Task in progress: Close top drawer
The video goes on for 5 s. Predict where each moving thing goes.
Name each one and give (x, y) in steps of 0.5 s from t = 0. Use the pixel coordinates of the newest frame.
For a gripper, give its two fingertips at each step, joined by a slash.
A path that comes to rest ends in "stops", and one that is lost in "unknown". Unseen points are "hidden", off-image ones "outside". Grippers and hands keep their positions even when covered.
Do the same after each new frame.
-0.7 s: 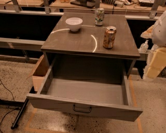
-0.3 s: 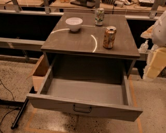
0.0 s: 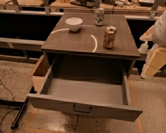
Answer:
gray top drawer with black handle: (85, 87) (85, 87) (85, 87) (85, 87) (85, 87) (85, 87) (85, 87) (85, 87) (85, 87) (86, 85) (86, 81)
white robot gripper with yellow fingers: (140, 39)/(142, 77) (135, 61)/(135, 77) (130, 76)/(130, 84) (125, 89)/(125, 93) (122, 95)/(122, 99) (121, 101)/(121, 104) (119, 110)/(119, 113) (116, 116)/(116, 119) (113, 113)/(113, 117) (109, 107)/(109, 111) (105, 99)/(105, 103)

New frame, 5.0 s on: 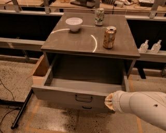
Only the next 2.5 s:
gray top drawer with black handle: (86, 81) (87, 77) (88, 73) (88, 70) (88, 68) (88, 67)
white robot gripper with yellow fingers: (105, 99)/(105, 103) (104, 92)/(104, 95) (103, 85)/(102, 88) (101, 80)/(101, 83) (101, 77)/(100, 80) (100, 74)/(100, 77)

